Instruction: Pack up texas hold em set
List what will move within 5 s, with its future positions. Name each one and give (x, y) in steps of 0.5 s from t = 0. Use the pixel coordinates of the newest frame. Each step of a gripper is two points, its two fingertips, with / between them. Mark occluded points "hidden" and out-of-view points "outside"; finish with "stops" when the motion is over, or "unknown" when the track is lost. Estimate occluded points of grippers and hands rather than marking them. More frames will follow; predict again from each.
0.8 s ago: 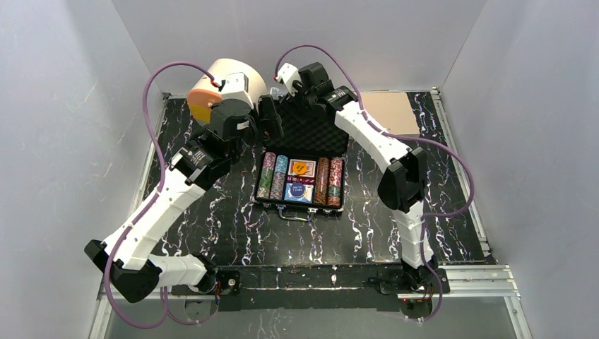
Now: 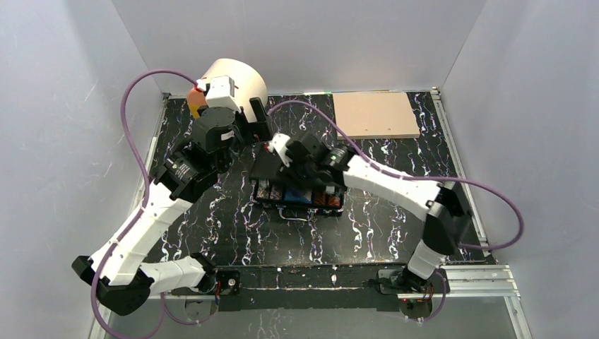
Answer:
robot's left gripper: (238, 121)/(268, 115) (246, 128)/(275, 125) (295, 173)/(300, 173) (298, 197)/(300, 197) (298, 197)/(300, 197) (298, 197)/(299, 197) (292, 195)/(295, 195) (265, 193)/(269, 192) (262, 207)/(265, 207) (265, 209)/(265, 209) (263, 202)/(264, 202)
robot's right gripper: (291, 188)/(302, 172) (306, 203)/(326, 192) (328, 213)/(332, 214) (330, 218)/(334, 218) (327, 214)/(332, 215) (329, 220)/(330, 220) (332, 214)/(335, 214) (301, 176)/(319, 176) (308, 192)/(325, 192) stops

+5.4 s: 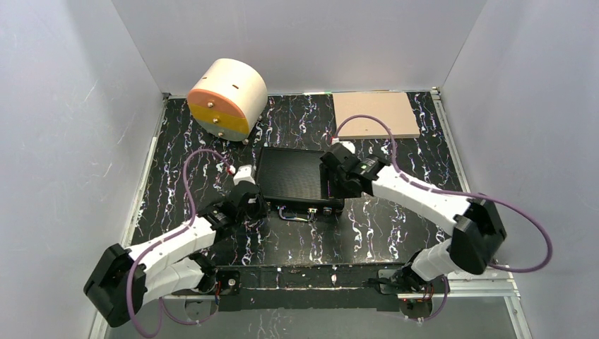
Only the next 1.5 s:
robot's left gripper: (265, 206)/(269, 205) (265, 208)/(267, 208) (260, 209)/(266, 207) (219, 183)/(243, 172)
robot's right gripper: (323, 195)/(344, 195) (327, 199)/(348, 199) (338, 191)/(360, 194) (395, 161)/(426, 173)

